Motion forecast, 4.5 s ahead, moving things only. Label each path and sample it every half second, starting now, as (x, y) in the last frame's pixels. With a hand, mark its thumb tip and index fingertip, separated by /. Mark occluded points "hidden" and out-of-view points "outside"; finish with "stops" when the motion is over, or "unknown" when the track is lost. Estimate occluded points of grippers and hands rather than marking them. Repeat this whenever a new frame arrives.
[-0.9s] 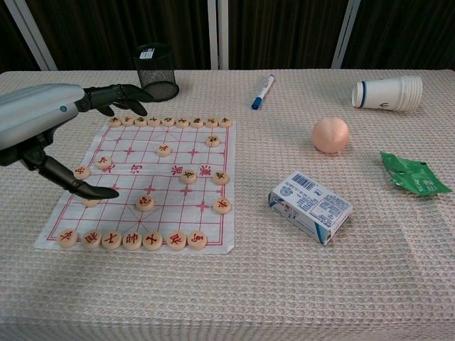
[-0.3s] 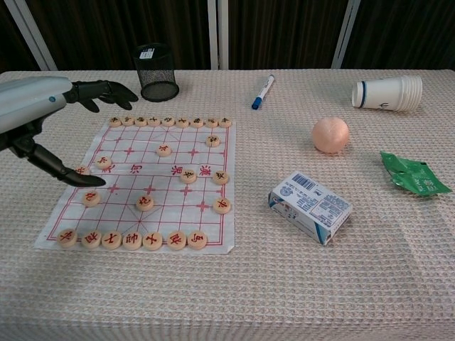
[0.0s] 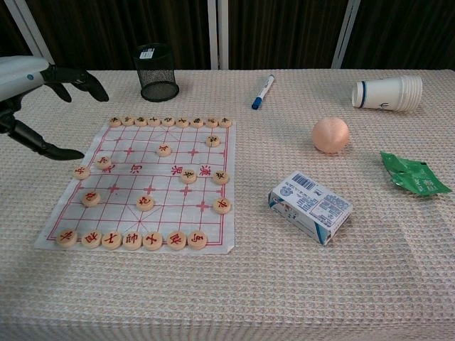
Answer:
round wooden xiangqi piece with red character: (104, 163) (104, 163) (104, 163) (104, 163) (103, 163) (103, 158) (105, 151) (109, 150) (114, 149) (117, 149)
grey and black robot hand: (83, 156)/(107, 100) (97, 162)/(115, 128) (100, 169)/(114, 144) (101, 170)/(113, 150) (101, 170)/(111, 154) (101, 166)/(110, 151) (103, 159)/(111, 144) (107, 157)/(115, 143) (110, 155)/(121, 137) (109, 153)/(126, 130)

